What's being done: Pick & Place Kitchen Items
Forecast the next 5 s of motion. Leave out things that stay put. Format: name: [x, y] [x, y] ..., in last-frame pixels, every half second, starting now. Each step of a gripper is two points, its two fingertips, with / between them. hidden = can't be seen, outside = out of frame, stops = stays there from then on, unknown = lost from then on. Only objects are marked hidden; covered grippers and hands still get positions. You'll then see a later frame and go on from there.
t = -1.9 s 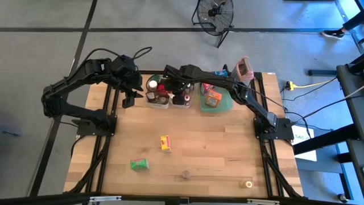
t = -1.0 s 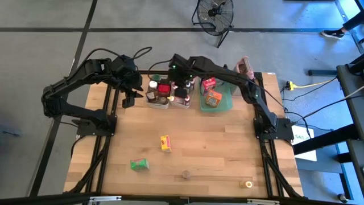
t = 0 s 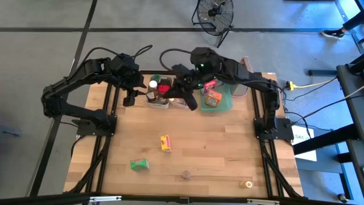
robot's left gripper: [146, 88]/[146, 94] [143, 91]/[142, 97] [143, 91]/[142, 97] [158, 86]/[157, 93] [171, 89]/[168, 98] [170, 94]/[168, 102] [171, 91]/[169, 99] [172, 94]/[169, 102] stops
robot's right gripper: [163, 97]/[163, 97] [156, 97]/[156, 96] [168, 110]/[161, 98] [211, 142]/[203, 128] [226, 142]/[221, 128] [230, 147]/[224, 134] stops

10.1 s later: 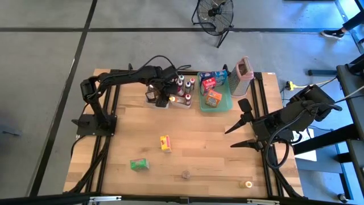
robot's left gripper: [171, 94]/[169, 100] [170, 94]/[169, 100] [157, 97]/[156, 103] [160, 88]/[159, 94] [165, 92]/[164, 97] [168, 92]/[168, 98] [169, 95]/[168, 100] stops
robot's right gripper: [230, 146]/[225, 134] [230, 146]/[225, 134] [230, 146]/[225, 134] [229, 144]/[223, 131] [228, 143]/[223, 130] [222, 134]/[218, 121] [216, 121]/[214, 108] [215, 118]/[213, 105] stops

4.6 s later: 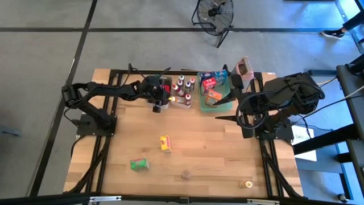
small bottle with yellow cap: [177, 100] [177, 100] [177, 100] [178, 100] [178, 99] [177, 96] [177, 93] stops
robot's left gripper: [171, 96]/[171, 101] [171, 96]/[171, 100] [171, 97]/[171, 99] [171, 98]/[171, 99] [170, 97]/[170, 98] [171, 93]/[171, 94] [171, 91]/[171, 92] [172, 89]/[172, 90] [170, 86]/[170, 86] [171, 87]/[171, 87] [173, 86]/[173, 87]
robot's right gripper: [215, 118]/[213, 105] [215, 118]/[213, 105] [215, 118]/[213, 105] [215, 118]/[213, 105] [215, 118]/[213, 105] [215, 118]/[213, 105] [215, 118]/[213, 105] [214, 117]/[213, 105] [209, 121]/[207, 108] [205, 123]/[203, 111] [204, 123]/[203, 111]

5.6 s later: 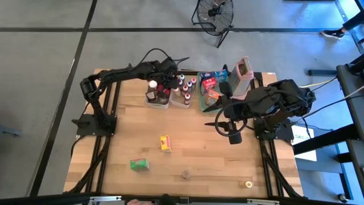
robot's left gripper: [175, 87]/[175, 87] [176, 85]/[176, 85] [165, 84]/[165, 84] [156, 87]/[156, 88] [161, 102]/[159, 109] [152, 114]/[148, 121] [146, 125]/[141, 130] [150, 129]/[145, 134] [153, 127]/[146, 135] [156, 125]/[148, 134] [162, 125]/[155, 134]
robot's right gripper: [205, 124]/[203, 112] [206, 124]/[204, 113] [206, 124]/[204, 112] [207, 125]/[205, 112] [213, 133]/[210, 116] [204, 158]/[204, 142] [182, 183]/[182, 167] [174, 186]/[173, 168] [172, 182]/[172, 165] stops

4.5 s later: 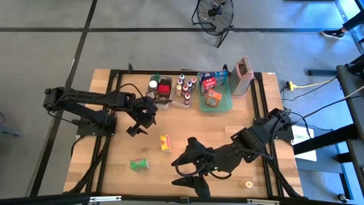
yellow box: [166, 143] [166, 143] [166, 143] [166, 143] [166, 143] [166, 144] [166, 143] [166, 137] [167, 120] [167, 106] [170, 97]
robot's left gripper: [156, 125]/[148, 134] [162, 125]/[155, 134] [167, 130]/[159, 138] [170, 133]/[161, 141] [169, 136]/[160, 144] [169, 136]/[161, 143] [168, 137]/[163, 141] [167, 135]/[163, 139] [166, 113]/[165, 119] [160, 95]/[160, 102] [163, 86]/[164, 93]
robot's right gripper: [172, 182]/[172, 165] [172, 182]/[172, 165] [172, 182]/[172, 165] [172, 181]/[172, 163] [172, 181]/[172, 163] [172, 181]/[172, 163] [172, 179]/[171, 162] [171, 179]/[171, 161] [171, 165]/[175, 148] [176, 131]/[186, 117] [175, 108]/[185, 95]

